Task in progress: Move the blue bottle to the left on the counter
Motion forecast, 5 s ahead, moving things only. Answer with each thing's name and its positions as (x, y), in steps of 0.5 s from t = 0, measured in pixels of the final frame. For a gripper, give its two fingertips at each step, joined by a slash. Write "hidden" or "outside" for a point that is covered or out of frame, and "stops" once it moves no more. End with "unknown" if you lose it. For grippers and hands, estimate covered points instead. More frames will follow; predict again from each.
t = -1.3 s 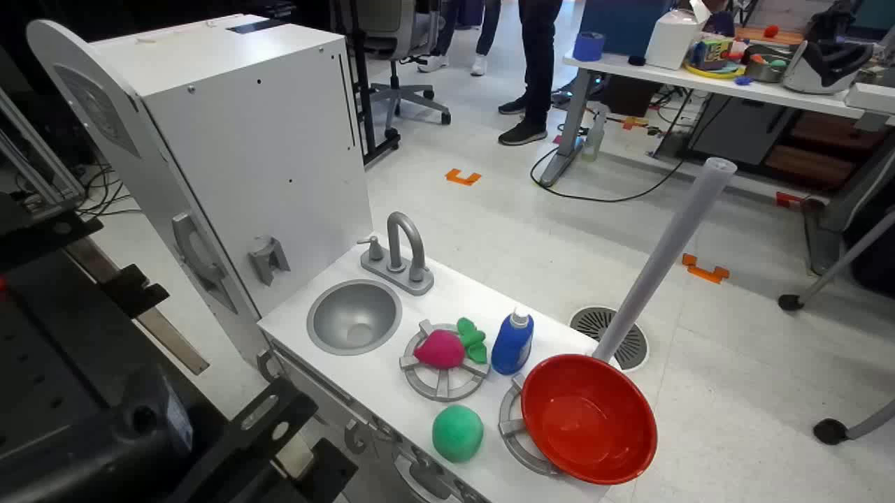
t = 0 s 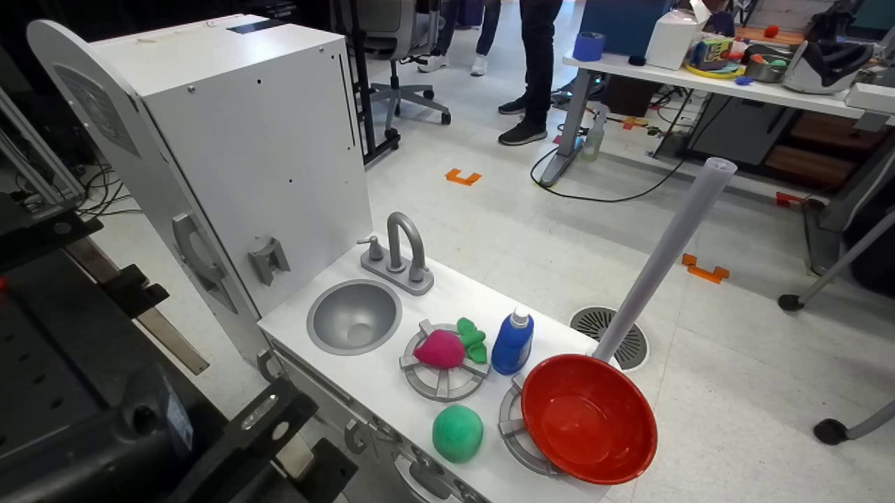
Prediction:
blue bottle: (513, 342) (513, 342) (513, 342) (513, 342) (513, 342) (513, 342) (513, 342) (513, 341) (510, 313) (477, 264) (445, 282)
gripper: outside outside (432, 38)/outside (505, 186)/(471, 141) (533, 278)/(505, 233) (528, 324)/(504, 280) (532, 340)/(511, 300) (521, 327)/(513, 311) (516, 295)/(509, 285) (480, 246)/(473, 236) (450, 264)/(444, 255)

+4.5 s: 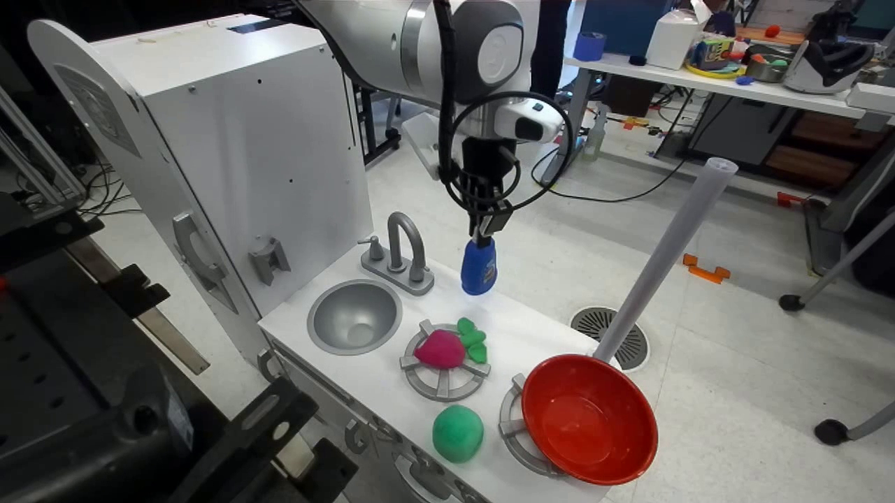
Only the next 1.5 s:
blue bottle: (480, 263) (447, 281) (445, 293) (445, 295)
gripper: (483, 246)/(477, 237) (450, 263)/(445, 253) (449, 274)/(444, 265) (456, 283)/(441, 259)

